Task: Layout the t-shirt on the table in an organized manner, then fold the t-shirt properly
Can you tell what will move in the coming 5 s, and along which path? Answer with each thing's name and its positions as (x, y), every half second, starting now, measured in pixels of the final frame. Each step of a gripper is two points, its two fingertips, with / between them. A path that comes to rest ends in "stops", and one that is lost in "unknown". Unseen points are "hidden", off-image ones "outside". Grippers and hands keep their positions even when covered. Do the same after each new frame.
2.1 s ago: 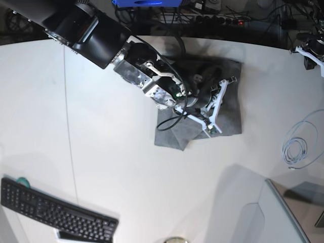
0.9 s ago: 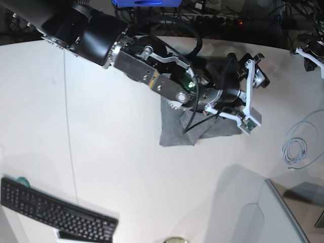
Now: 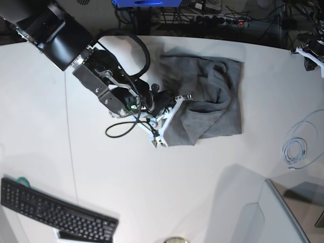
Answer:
robot's left gripper: (309, 69)/(309, 69) (309, 69)/(309, 69) (309, 69)/(309, 69) (318, 65)/(318, 65) (318, 65)/(317, 65) (316, 62)/(316, 62) (317, 62)/(316, 62) (316, 62)/(316, 62) (292, 75)/(291, 75) (249, 68)/(248, 68) (254, 89)/(227, 84)
robot's right gripper: (172, 116)/(172, 116) (207, 124)/(206, 124) (234, 102)/(233, 102) (228, 80)/(213, 92) (235, 63)/(222, 77) (256, 47)/(246, 65) (220, 95)/(219, 95) (232, 76)/(232, 76) (244, 63)/(244, 63) (185, 113)/(185, 113) (176, 105)/(176, 105)

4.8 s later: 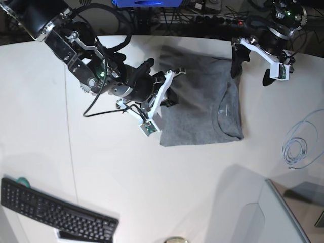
grey t-shirt: (200, 99) (200, 99) (200, 99) (200, 99) (200, 99) (201, 99) (205, 96) (207, 93) (209, 90) stops
robot's left gripper: (262, 83)/(235, 77) (242, 89)/(233, 87) (257, 76)/(257, 76) (259, 76)/(258, 76) (245, 87)/(229, 85) (239, 84)/(236, 84) (251, 79)/(250, 79) (249, 72)/(248, 72) (246, 67)/(246, 67) stops
robot's right gripper: (175, 106)/(175, 106) (176, 105)/(176, 105) (172, 103)/(172, 103) (174, 103)/(174, 103) (175, 103)/(174, 103) (174, 103)/(174, 103) (174, 103)/(174, 103) (188, 98)/(188, 98) (180, 100)/(180, 101) (191, 119)/(191, 119) (196, 128)/(196, 128)

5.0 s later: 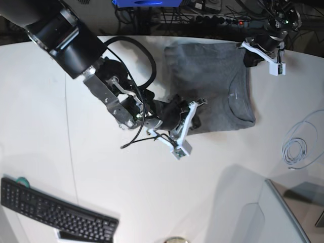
robot's left gripper: (247, 65)/(247, 65) (249, 68)/(249, 68) (249, 68)/(249, 68) (249, 68)/(249, 68) (257, 66)/(256, 66) (287, 65)/(270, 67) (272, 87)/(257, 90) (260, 86)/(245, 89) (267, 87)/(247, 89) (251, 89)/(233, 91) (239, 95)/(237, 95)
robot's right gripper: (196, 128)/(196, 128) (183, 93)/(183, 93) (190, 71)/(189, 71) (182, 61)/(182, 61) (185, 76)/(185, 77) (184, 80)/(183, 80) (184, 80)/(183, 80) (183, 80)/(183, 80) (184, 80)/(183, 80) (183, 80)/(183, 80) (170, 103)/(170, 103)

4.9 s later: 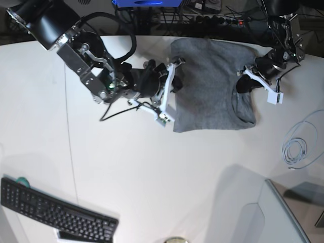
grey t-shirt: (213, 85) (196, 88) (175, 89) (167, 90) (165, 92) (165, 92) (165, 92) (165, 92) (165, 92) (165, 92) (161, 93)
robot's left gripper: (241, 91)/(239, 91) (216, 109)/(214, 107) (169, 118)/(168, 115) (161, 117)/(160, 114) (165, 119)/(164, 116) (165, 120)/(164, 117) (167, 122)/(165, 116) (162, 153)/(156, 129) (196, 112)/(196, 112) (196, 70)/(196, 70) (194, 83)/(194, 83)
robot's right gripper: (181, 89)/(180, 89) (102, 115)/(101, 114) (80, 97)/(80, 97) (76, 92)/(76, 92) (77, 92)/(77, 92) (77, 92)/(77, 92) (77, 92)/(77, 92) (77, 91)/(77, 91) (117, 89)/(117, 89) (145, 82)/(144, 82) (143, 69)/(143, 69)

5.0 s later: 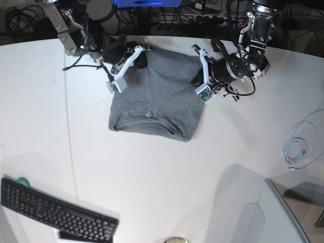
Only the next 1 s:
robot's left gripper: (194, 83)/(194, 83) (235, 78)/(235, 78) (241, 6)/(241, 6)
robot's right gripper: (143, 69)/(143, 69) (128, 75)/(128, 75) (85, 1)/(85, 1)

